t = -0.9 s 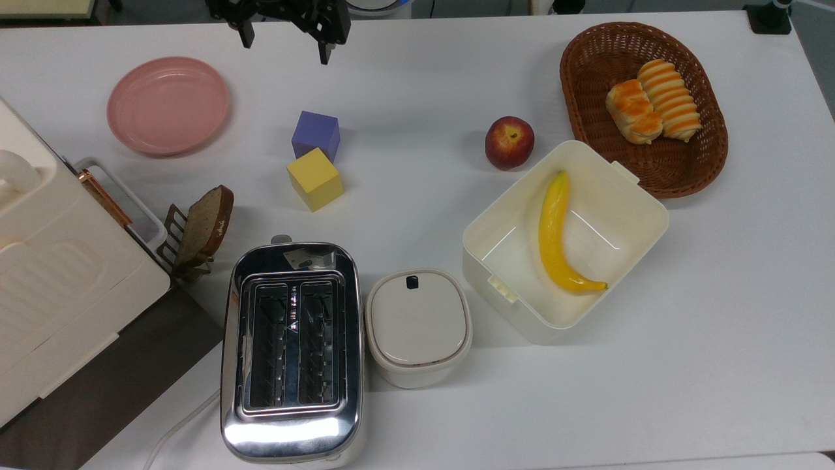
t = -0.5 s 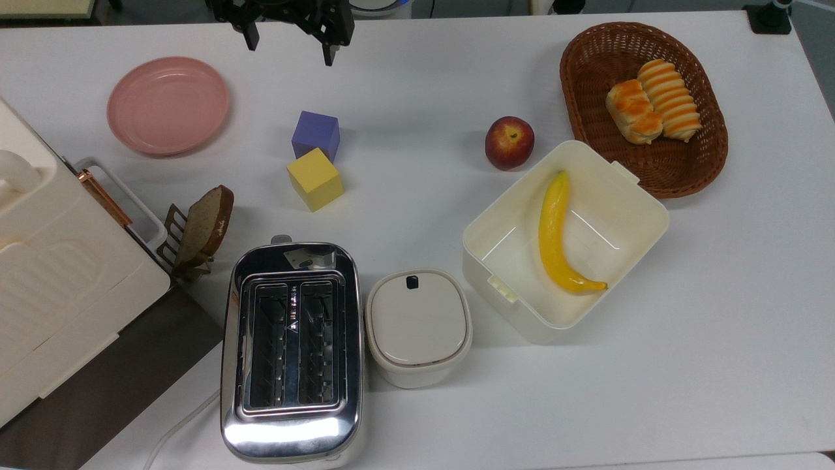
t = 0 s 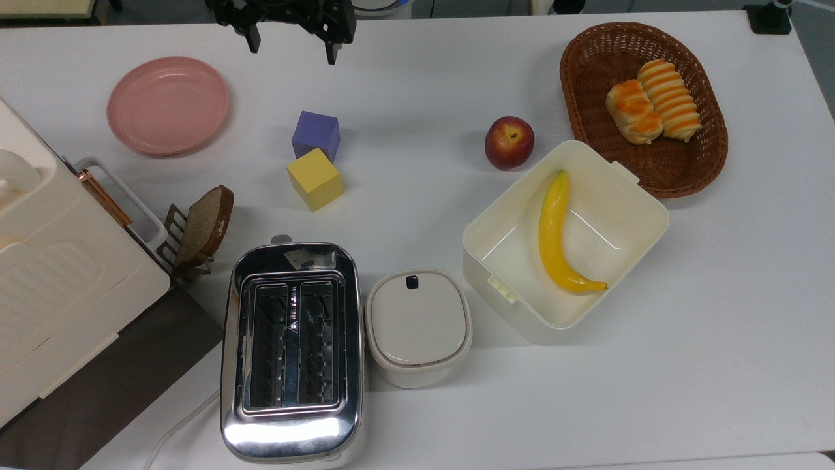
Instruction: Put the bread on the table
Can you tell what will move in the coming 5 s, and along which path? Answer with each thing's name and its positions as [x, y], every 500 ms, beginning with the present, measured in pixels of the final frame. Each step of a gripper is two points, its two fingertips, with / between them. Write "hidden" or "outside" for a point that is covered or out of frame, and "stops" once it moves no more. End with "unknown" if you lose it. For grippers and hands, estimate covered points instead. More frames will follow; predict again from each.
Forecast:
golden bread roll: [634, 111] [634, 111] [634, 111] [634, 111] [634, 111] [634, 111] [633, 112] [638, 111] [622, 120] stops
gripper: [259, 47]/[329, 58] [262, 51]/[332, 59] [319, 58]/[388, 58] [471, 47]/[537, 44] [553, 68]/[611, 68] [600, 93]/[650, 98] [606, 108]/[651, 115] [624, 97]/[633, 99] [544, 54]/[545, 54] [533, 44]/[580, 43] [588, 94]/[641, 99]

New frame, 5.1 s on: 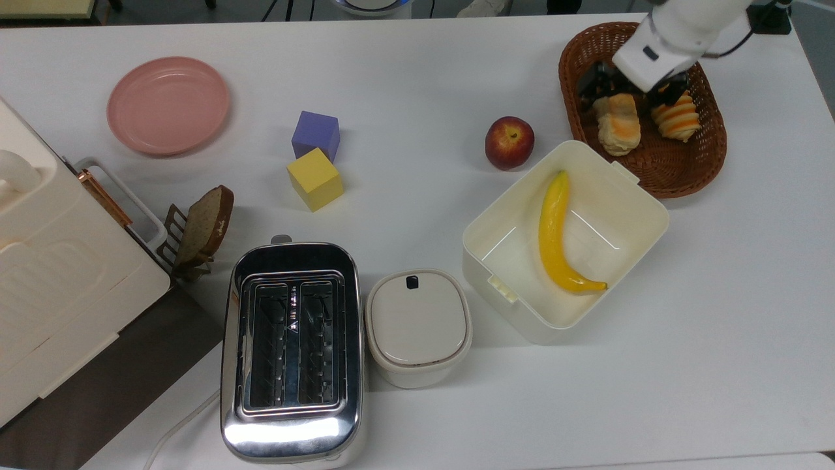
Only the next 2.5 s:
golden bread roll: [617, 123] [619, 120] [600, 107] [500, 96] [466, 140] [463, 149]
gripper: [587, 106]/[639, 112] [593, 118]/[640, 124] [607, 103]/[617, 105] [485, 86]/[492, 86] [410, 92]/[463, 94] [312, 80]/[378, 82]

